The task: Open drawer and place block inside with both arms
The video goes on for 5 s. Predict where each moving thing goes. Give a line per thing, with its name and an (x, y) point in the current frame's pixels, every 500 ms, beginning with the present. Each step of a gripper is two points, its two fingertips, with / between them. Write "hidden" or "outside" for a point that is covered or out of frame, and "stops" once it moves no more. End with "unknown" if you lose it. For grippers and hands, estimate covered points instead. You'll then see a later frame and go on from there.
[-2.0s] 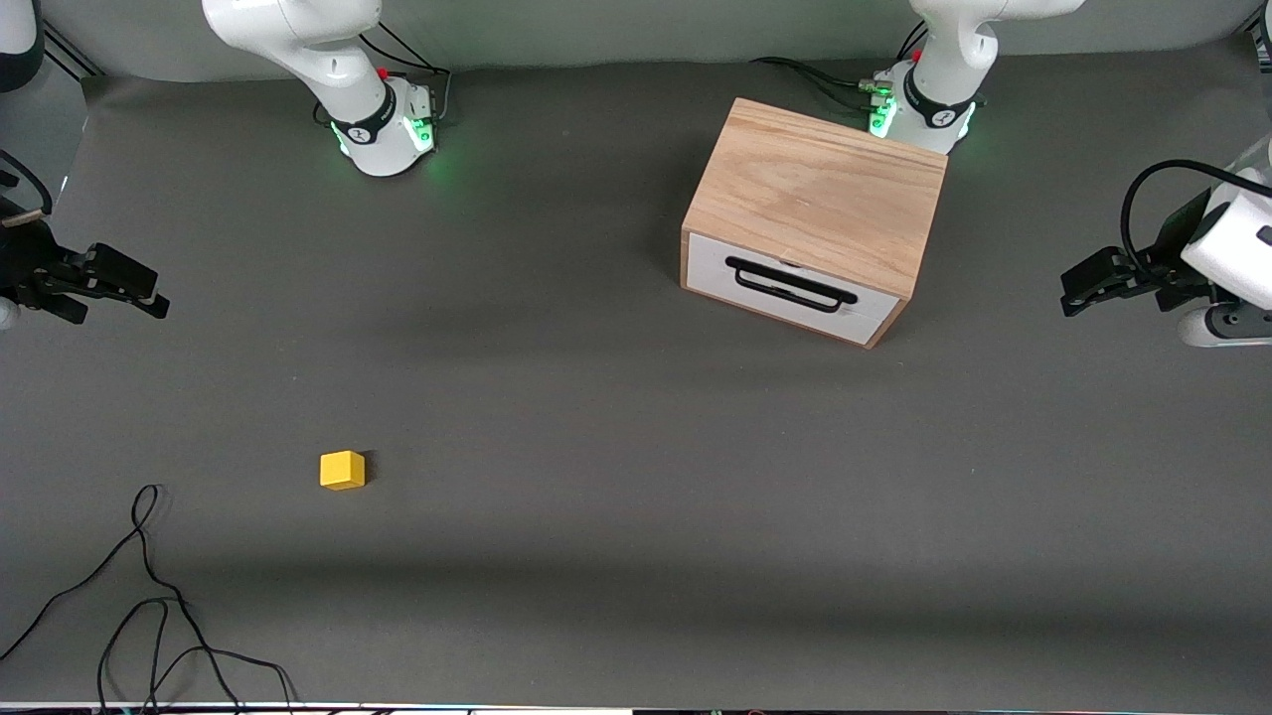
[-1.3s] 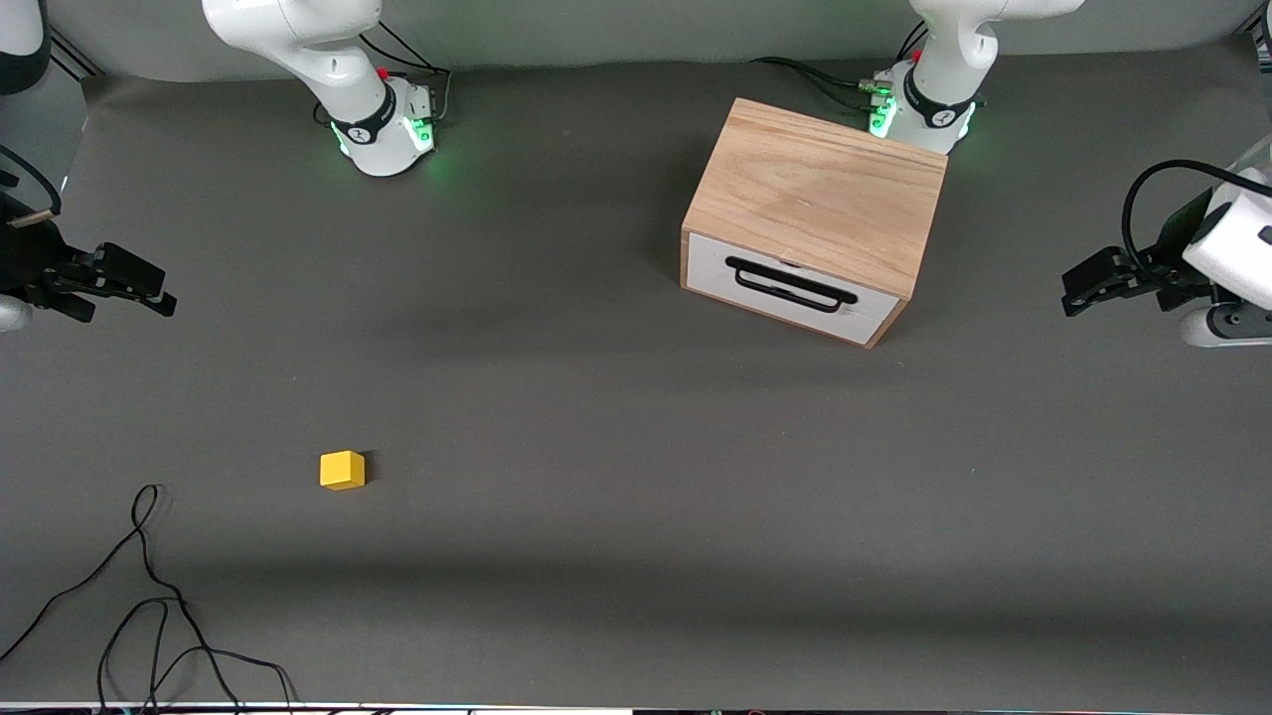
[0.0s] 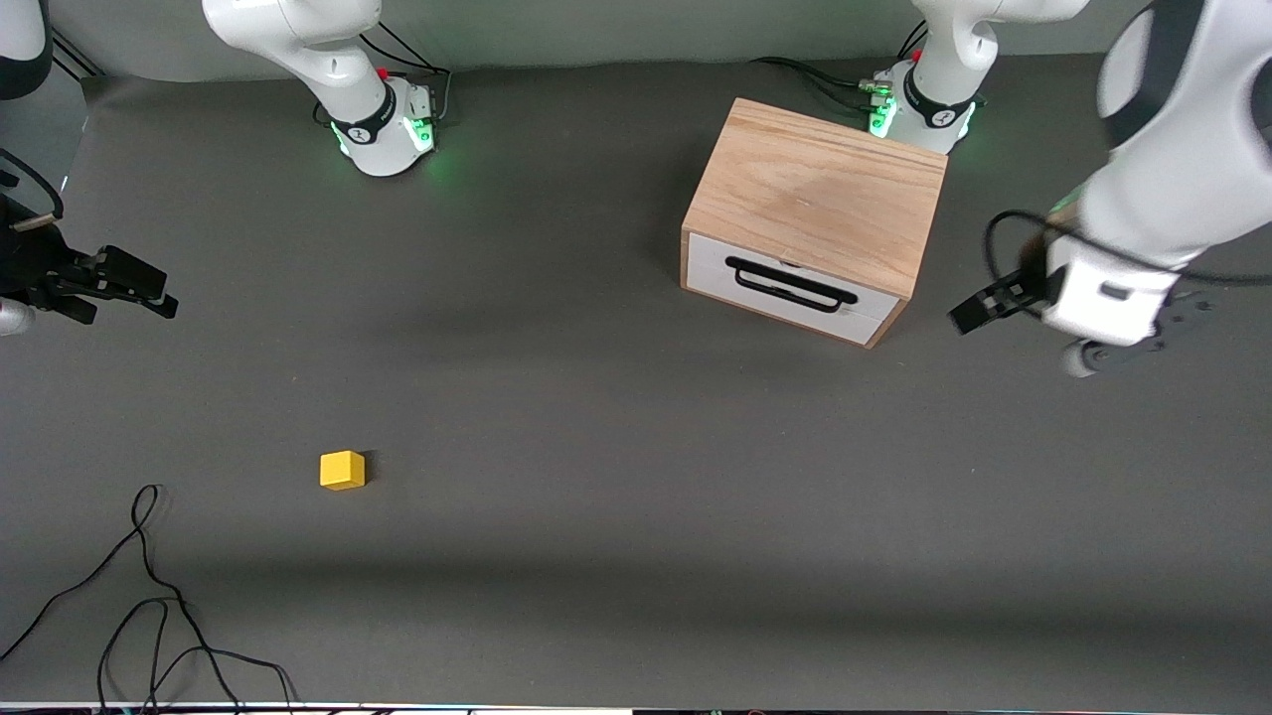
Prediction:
robot's left gripper: (967, 324)/(1037, 291) (867, 353)/(910, 299) (809, 363)/(840, 306) (781, 346)/(809, 293) (780, 341)/(806, 290) (780, 341)/(806, 292) (779, 346)/(804, 298) (784, 380)/(807, 329) (796, 398)/(819, 344) (777, 362)/(804, 311) (776, 362)/(802, 312)
robot's right gripper: (97, 316)/(171, 311) (101, 316)/(176, 311) (105, 316)/(181, 310) (104, 317)/(180, 311) (101, 317)/(177, 311) (101, 317)/(177, 311) (101, 317)/(177, 311) (102, 317)/(178, 312) (102, 319)/(178, 313) (100, 330)/(176, 324) (114, 349)/(189, 344)

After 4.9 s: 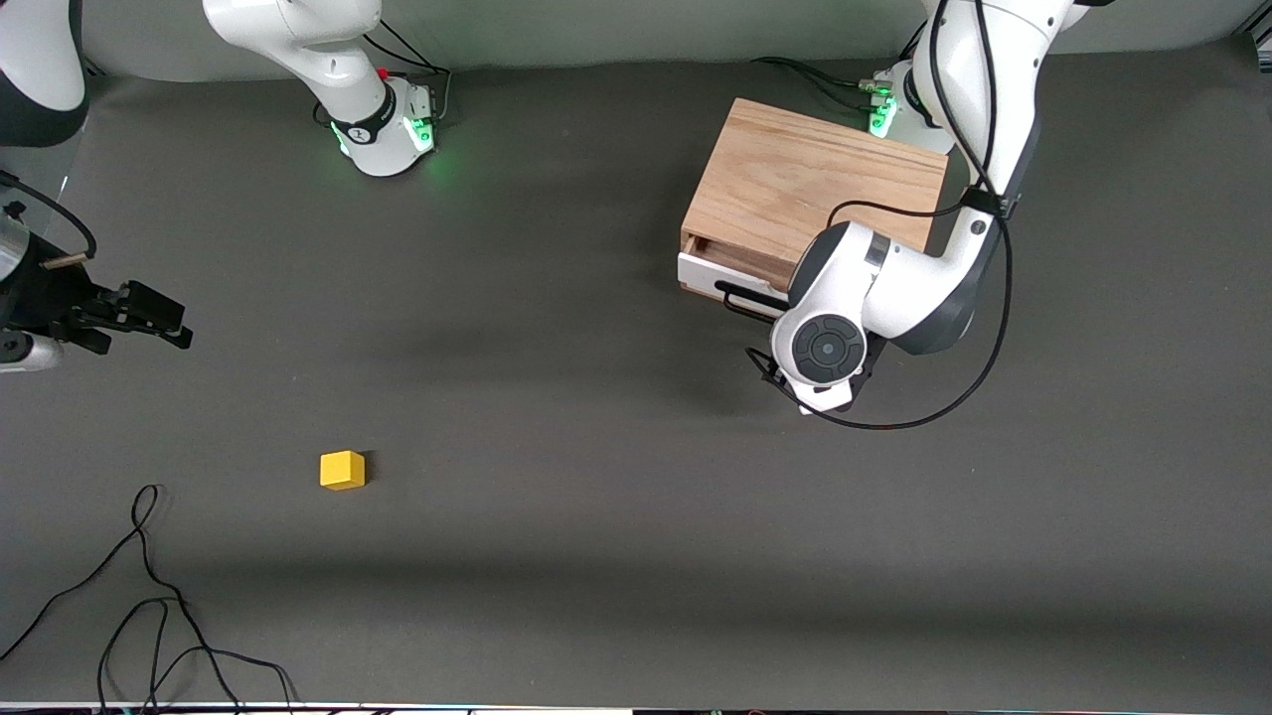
robot's left gripper: (777, 361)/(802, 311) (776, 374)/(801, 323) (776, 377)/(801, 327) (773, 382)/(798, 332) (771, 405)/(795, 353) (772, 424)/(796, 371) (793, 415)/(818, 361) (779, 412)/(804, 361) (765, 404)/(792, 353) (760, 400)/(788, 350) (756, 391)/(784, 342)

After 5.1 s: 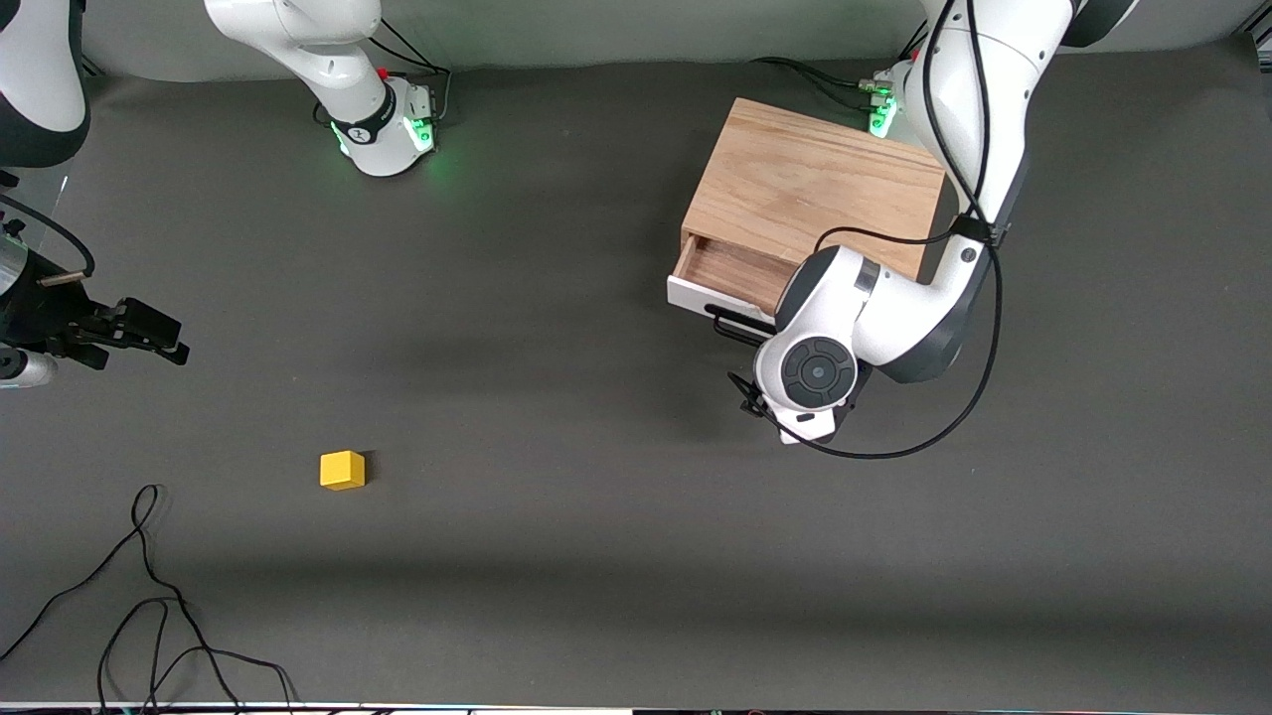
yellow block: (342, 471) (342, 471) (342, 471) (342, 471) (342, 471) (342, 471) (342, 471) (341, 471) (331, 473) (331, 463) (404, 400)
white-fronted wooden drawer: (789, 284) (783, 297) (778, 310) stops
robot's left gripper: (756, 391)/(784, 343) (764, 377)/(778, 352) (764, 402)/(765, 399) (777, 409)/(795, 377) (852, 337)/(907, 288) (993, 295)/(1068, 272) (1005, 342)/(1080, 330) (1032, 321)/(1110, 310) (1039, 328)/(1116, 315) (1029, 328)/(1105, 316) (1070, 292)/(1152, 278)
robot's right gripper: (108, 361)/(182, 357) (108, 361)/(183, 357) (113, 362)/(187, 357) (116, 363)/(190, 358) (130, 377)/(202, 372) (232, 447)/(293, 442) (290, 466)/(344, 462) (308, 471)/(358, 466) (323, 479)/(353, 476) (291, 477)/(326, 475) (383, 407)/(421, 411)

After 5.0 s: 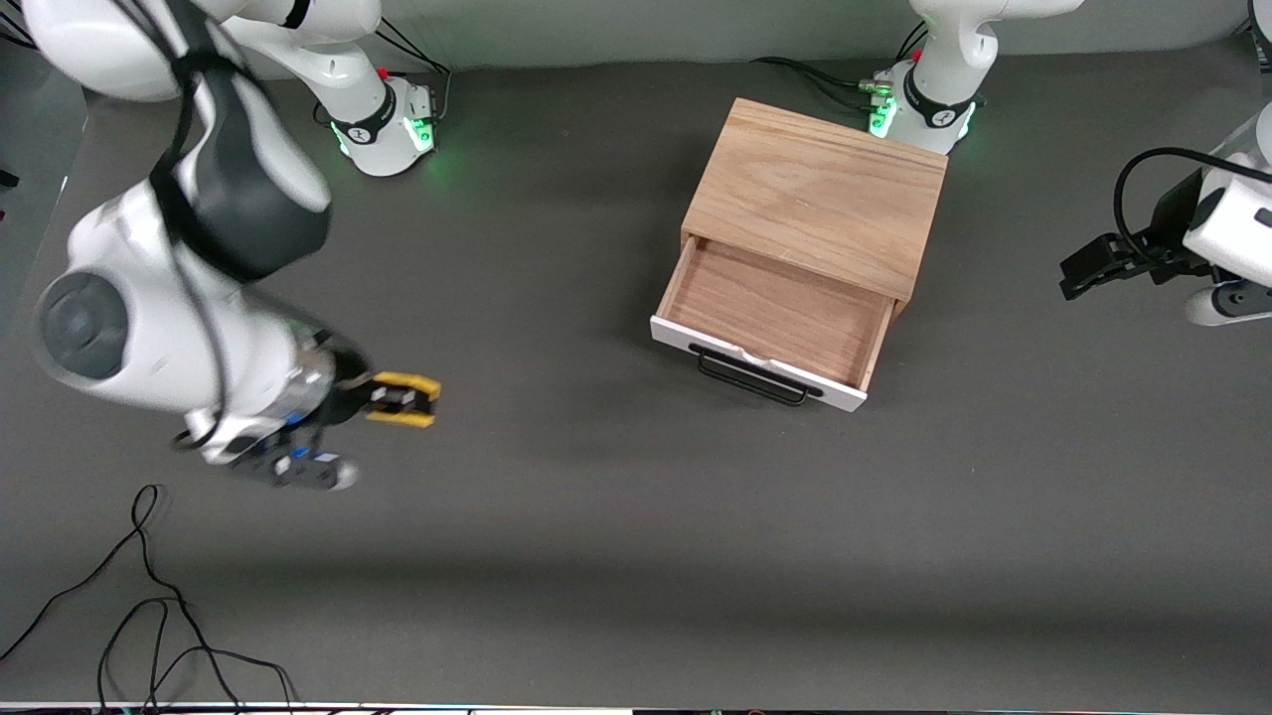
yellow block: (405, 399) (589, 325) (690, 312) (718, 311) (732, 310) (738, 315) stops
robot's right gripper: (386, 406)/(424, 410) (572, 323)/(612, 332) (682, 303)/(719, 311) (706, 309)/(739, 319) (711, 314)/(743, 323) (722, 315)/(754, 324) (710, 314)/(763, 328) (668, 340)/(726, 361) (536, 368)/(599, 390) (291, 379)/(355, 398) (172, 350)/(244, 354)

